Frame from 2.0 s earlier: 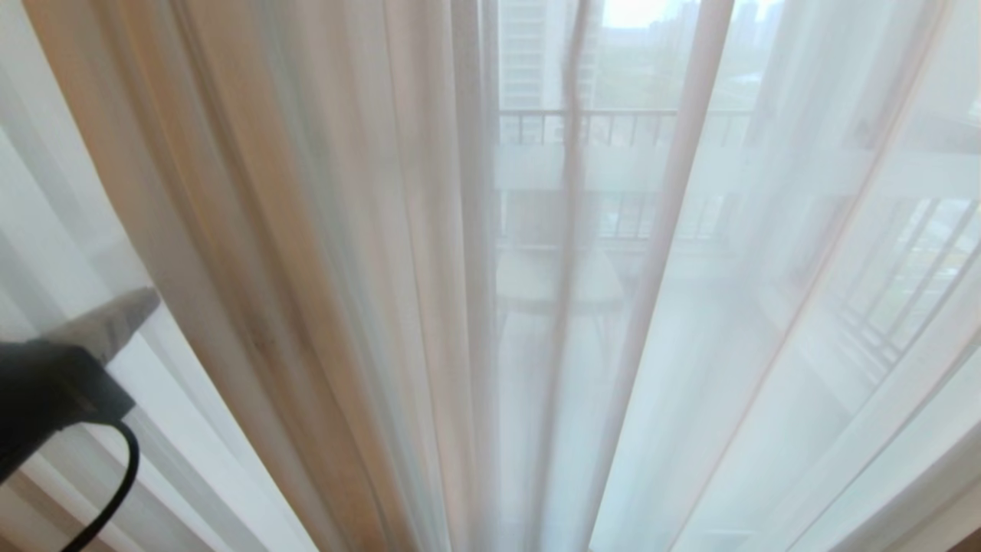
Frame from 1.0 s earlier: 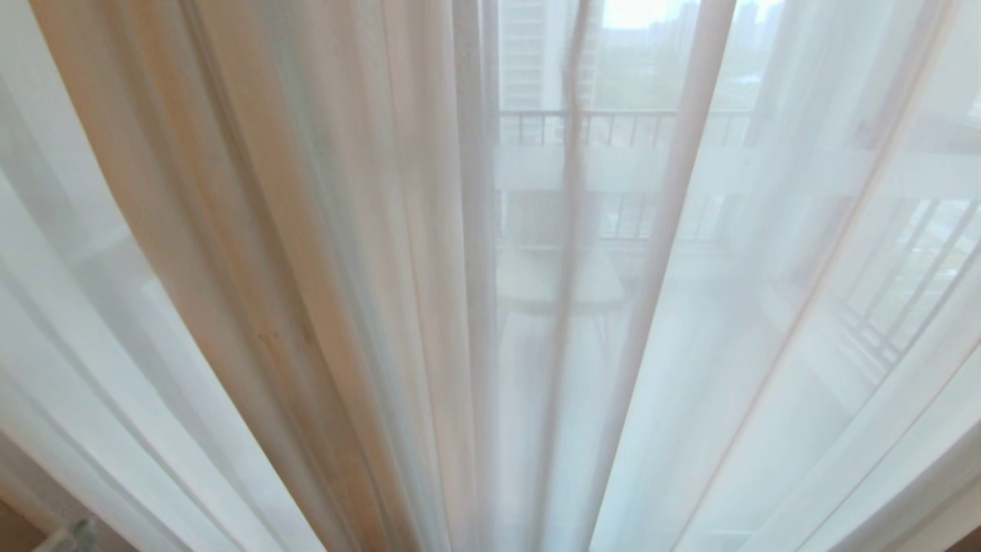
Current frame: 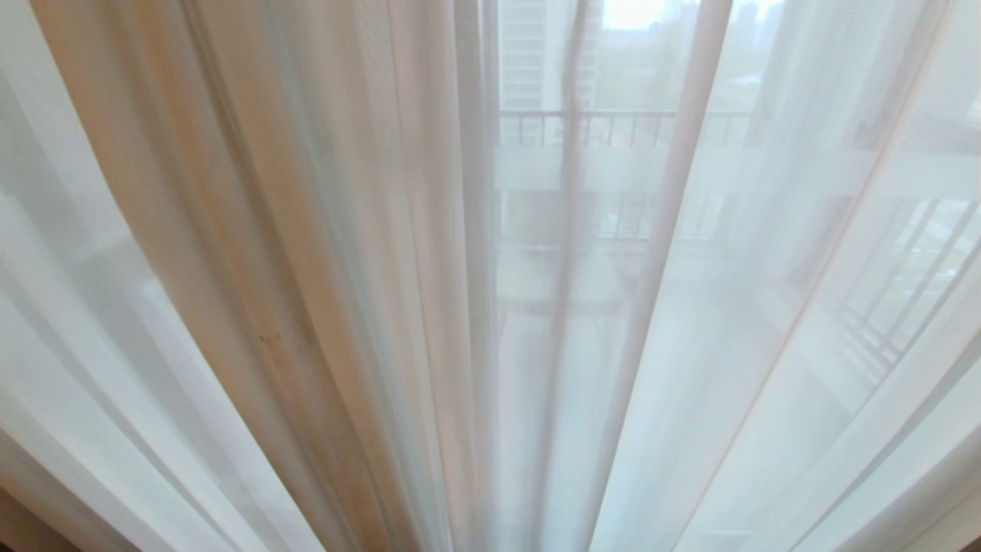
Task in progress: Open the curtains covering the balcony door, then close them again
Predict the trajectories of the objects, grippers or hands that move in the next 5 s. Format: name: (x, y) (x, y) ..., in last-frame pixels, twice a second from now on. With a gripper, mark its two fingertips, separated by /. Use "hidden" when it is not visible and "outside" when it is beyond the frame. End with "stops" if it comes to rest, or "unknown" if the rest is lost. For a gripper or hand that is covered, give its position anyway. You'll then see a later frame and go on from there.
beige blackout curtain: hidden hidden hidden hidden hidden hidden hidden (947, 520) (913, 440) (872, 319) (862, 284)

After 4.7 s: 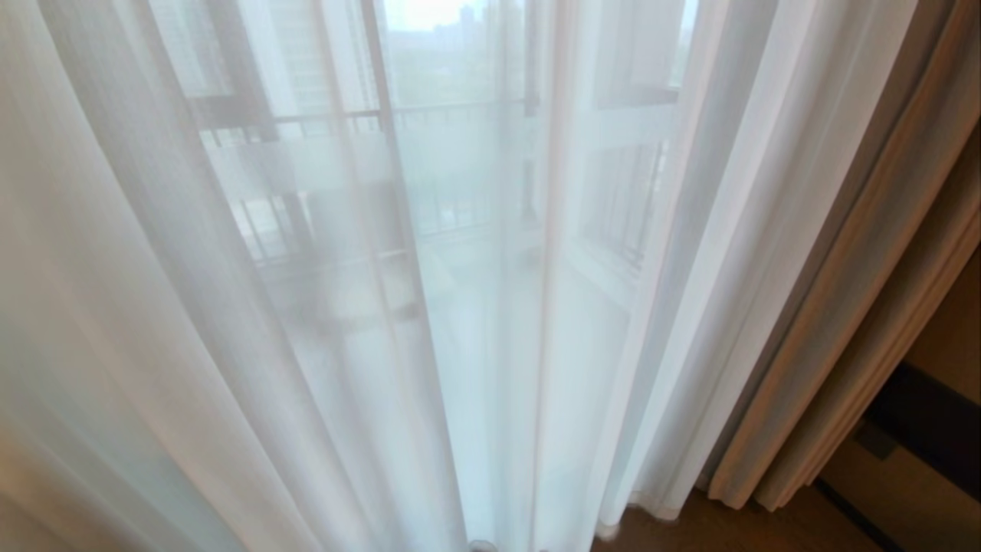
beige blackout curtain: (863, 285) (862, 284) (858, 281) (839, 241) (795, 222) (758, 223) (727, 224) (705, 225) (696, 227) (710, 233) (730, 238)

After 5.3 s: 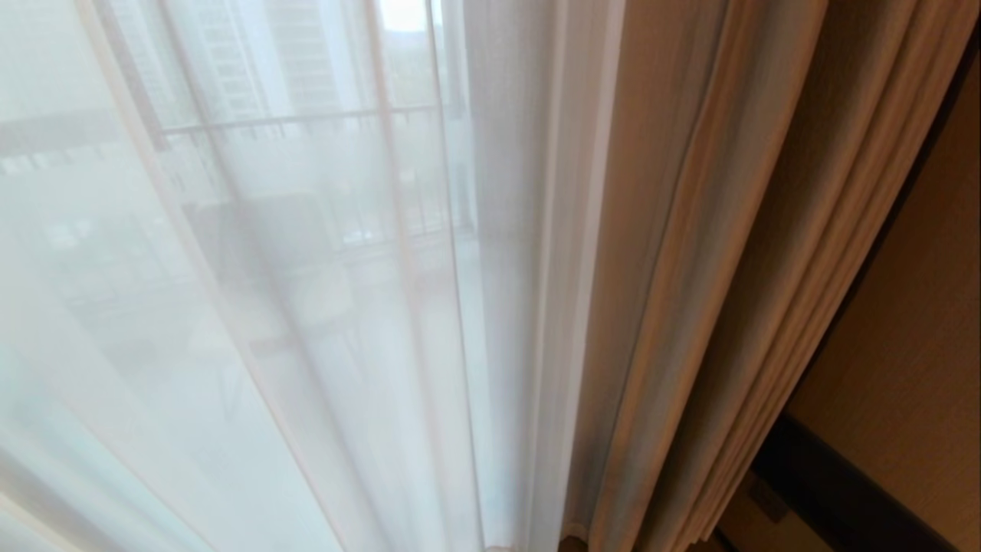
robot's right gripper: outside outside outside outside outside outside outside (914, 82)/outside (810, 76)/(880, 97) (742, 100)/(807, 114) (719, 105)/(782, 115)

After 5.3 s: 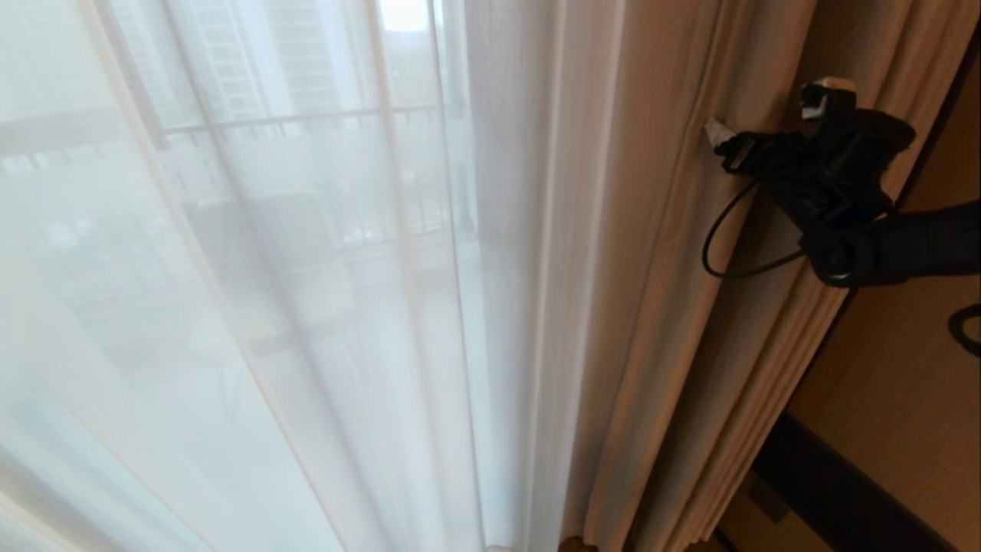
beige blackout curtain: (745, 241) (750, 241) (753, 241) (751, 241) (732, 243) (699, 244) (663, 245) (653, 244) (645, 244) (635, 244) (625, 243)
robot's right gripper: (713, 111)/(774, 120) (727, 116)/(755, 120) (748, 93)/(751, 93) (745, 51)/(748, 51) (646, 17)/(650, 16) (553, 24)/(557, 23) (472, 64)/(476, 63) (437, 91)/(440, 90) (403, 107)/(407, 105) (371, 124)/(375, 122) (340, 146)/(344, 144)

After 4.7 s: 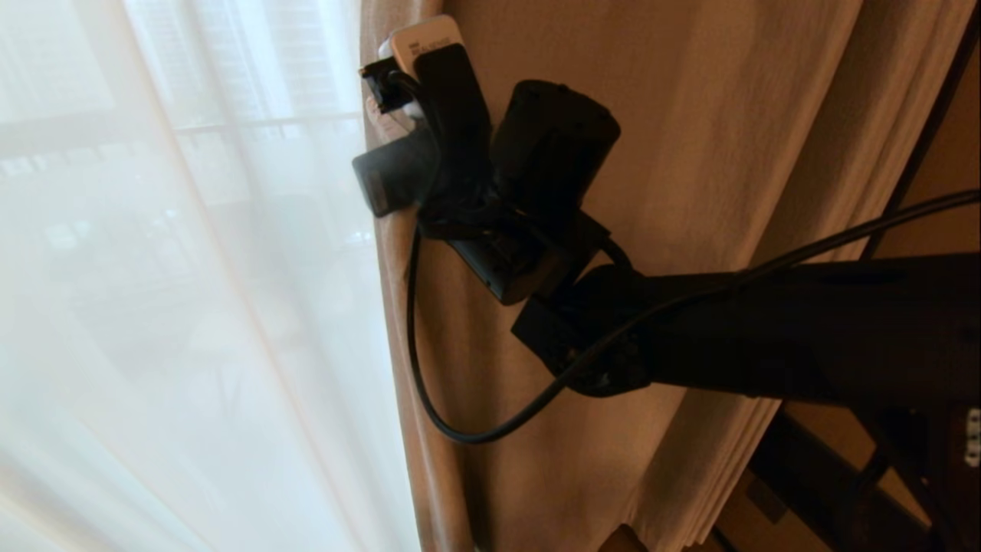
beige blackout curtain: (630, 244) (621, 243) (614, 242) (619, 244) (625, 245) (624, 242) (616, 239) (582, 236) (498, 241) (430, 257) (425, 261)
robot's right gripper: (356, 133)/(360, 132) (328, 157)/(332, 156) (308, 186)/(312, 183) (315, 166)/(320, 164) (368, 107)/(373, 106) (368, 87)/(412, 71) (360, 120)/(445, 86) (422, 184)/(522, 130) (506, 219)/(614, 151) (572, 197)/(612, 173) (705, 205)/(707, 204)

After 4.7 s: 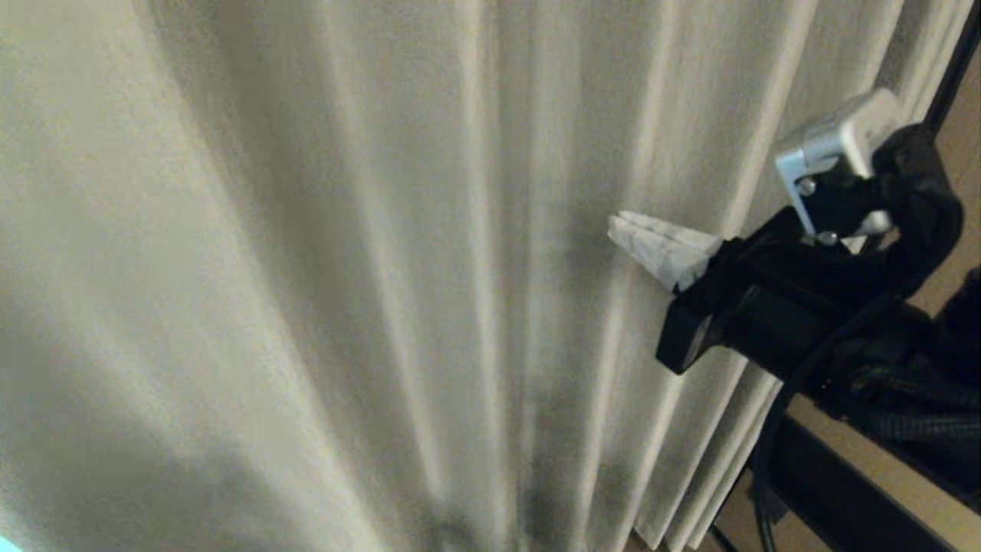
beige blackout curtain: (425, 261) (425, 261) (425, 261) (425, 261) (425, 261) (425, 261) (428, 262) (431, 263) (440, 265) (487, 272) (502, 273)
robot's right gripper: (621, 203)/(624, 202) (810, 207)/(812, 207) outside outside outside outside outside stops

